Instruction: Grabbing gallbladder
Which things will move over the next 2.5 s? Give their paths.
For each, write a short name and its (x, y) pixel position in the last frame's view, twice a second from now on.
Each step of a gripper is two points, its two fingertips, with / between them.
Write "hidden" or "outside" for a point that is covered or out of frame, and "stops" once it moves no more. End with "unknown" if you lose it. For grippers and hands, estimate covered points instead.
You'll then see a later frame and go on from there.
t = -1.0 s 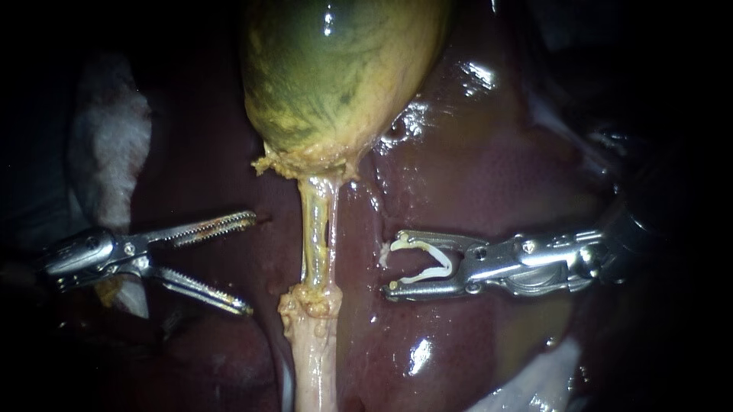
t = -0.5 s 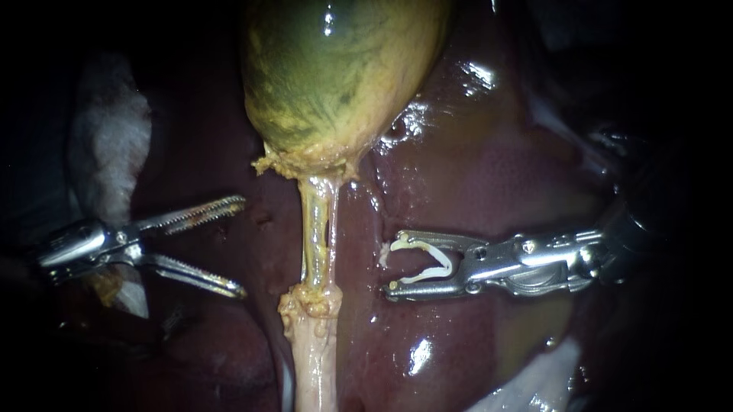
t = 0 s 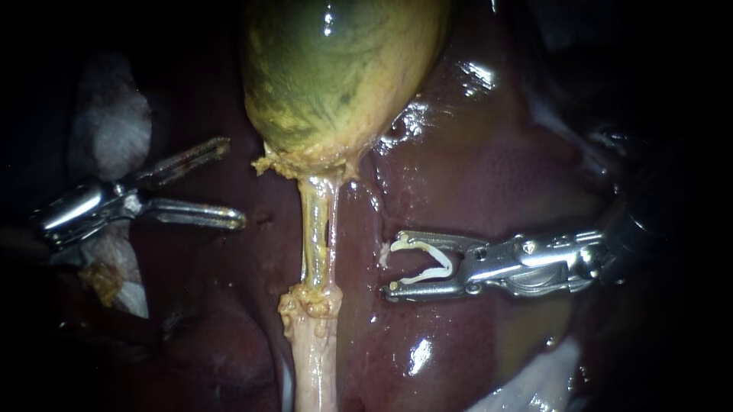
left gripper: (228, 143)/(245, 221) (271, 137)/(299, 203) (288, 156)/(298, 181) (287, 160)/(292, 172) (282, 153)/(287, 165) (278, 158)/(284, 168)

